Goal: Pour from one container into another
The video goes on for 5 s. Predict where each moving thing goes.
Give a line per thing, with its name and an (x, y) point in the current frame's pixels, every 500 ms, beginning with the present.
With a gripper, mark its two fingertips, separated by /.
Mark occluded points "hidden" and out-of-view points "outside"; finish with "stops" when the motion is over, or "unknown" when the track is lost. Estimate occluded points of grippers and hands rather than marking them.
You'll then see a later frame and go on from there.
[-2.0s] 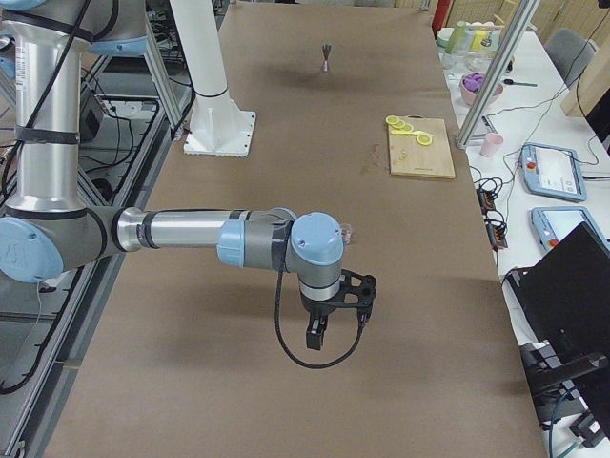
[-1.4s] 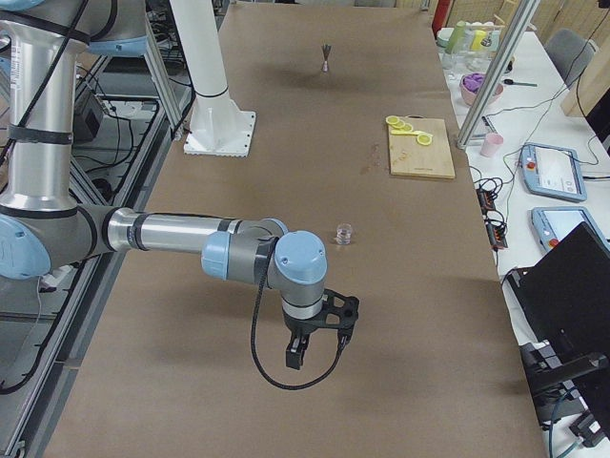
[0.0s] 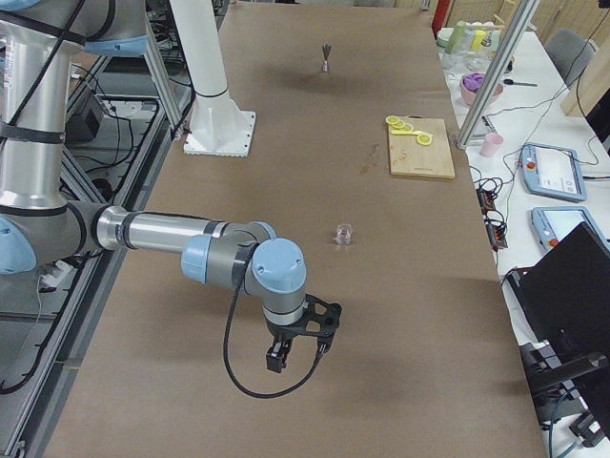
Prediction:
robot's left gripper: outside outside outside outside outside outside outside outside outside/(334, 2) (334, 3)/(336, 10) (333, 11)/(336, 19)
robot's right gripper: (297, 327)/(283, 364) (293, 331)/(278, 368) (293, 328)/(278, 366) (287, 331)/(270, 369) (281, 332)/(273, 372) (282, 330)/(281, 371) (284, 328)/(284, 370) (283, 331)/(282, 373) (296, 334)/(296, 376) (316, 327)/(318, 369) (330, 315)/(336, 355)

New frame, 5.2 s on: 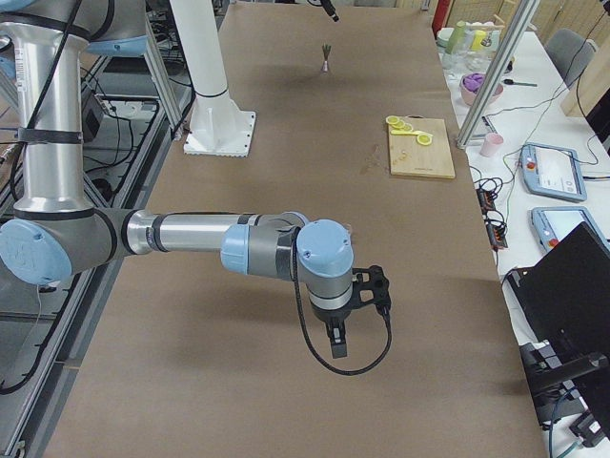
robot's left gripper: (332, 14)/(335, 23) (326, 24)/(329, 33) (321, 30)/(325, 39) (320, 35)/(323, 44) (320, 38)/(322, 47) (319, 42)/(321, 51) (320, 49)/(321, 58) (319, 51)/(321, 60) stops
robot's right gripper: (333, 309)/(339, 348) (341, 297)/(349, 333) (351, 275)/(367, 305) (353, 259)/(376, 281) (350, 259)/(374, 278) (350, 242)/(373, 260) (355, 227)/(377, 244) (351, 226)/(370, 245) (345, 219)/(361, 240) (341, 224)/(357, 243) (336, 223)/(353, 241)

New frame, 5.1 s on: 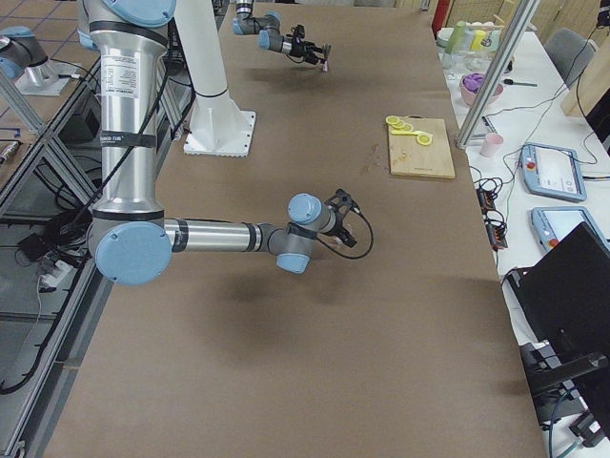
small clear glass cup: (344, 234) (344, 234) (344, 234) (344, 234) (344, 234) (344, 234) (344, 234) (344, 235) (346, 234) (350, 231) (375, 207)
robot's right gripper: (336, 223)/(353, 241) (336, 223)/(353, 239) (336, 226)/(353, 243) (340, 225)/(355, 239) (341, 228)/(354, 241) (342, 227)/(355, 239) (342, 225)/(356, 237) (344, 228)/(357, 240) (347, 229)/(357, 238) (354, 222)/(365, 231) (374, 196)/(385, 206)

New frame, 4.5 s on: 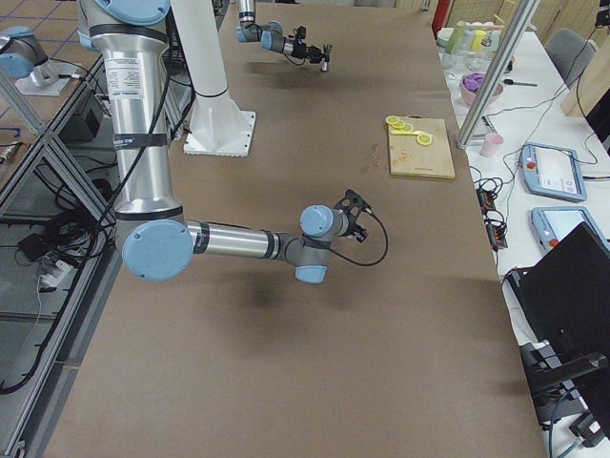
small clear glass cup: (350, 231) (375, 206) (385, 183) (392, 160) (395, 141) (391, 132) (386, 128) (377, 120) (369, 111) (362, 106) (359, 109)
steel double-cone jigger: (326, 58) (326, 57) (328, 59) (329, 61) (332, 62) (339, 63) (349, 63) hidden hidden hidden hidden
robot's left gripper: (328, 60)/(328, 62) (328, 60)/(328, 62) (329, 58)/(328, 60) (331, 61)/(331, 63) (334, 66)/(333, 69) (340, 66)/(340, 68) (353, 64)/(352, 68) (362, 69)/(362, 73) (368, 85)/(367, 89) (372, 96)/(371, 101) (375, 100)/(374, 105)
robot's right gripper: (354, 221)/(365, 231) (375, 196)/(386, 205) (391, 172)/(403, 179) (396, 151)/(410, 157) (392, 133)/(405, 138) (388, 126)/(401, 131) (384, 124)/(397, 129) (377, 117)/(391, 122) (368, 106)/(381, 109) (356, 104)/(369, 107) (353, 104)/(367, 107)

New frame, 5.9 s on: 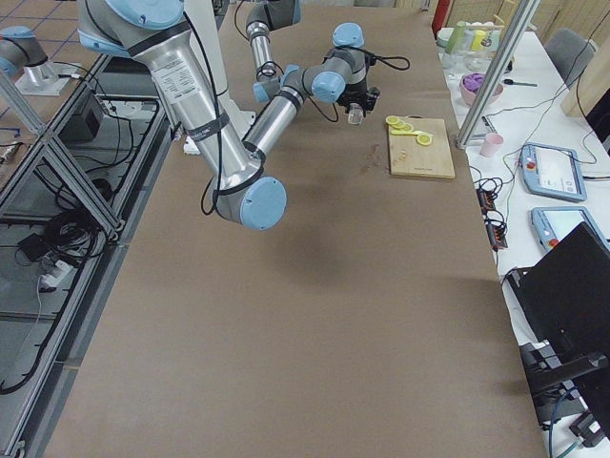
small clear glass cup: (355, 114) (353, 106) (358, 100) (366, 96) (375, 92) stops
robot's right gripper: (351, 114)/(364, 116) (348, 107)/(361, 109) (351, 98)/(365, 100) (363, 96)/(377, 99) (370, 94)/(384, 97) (370, 95)/(383, 98) (369, 92)/(384, 93) stops

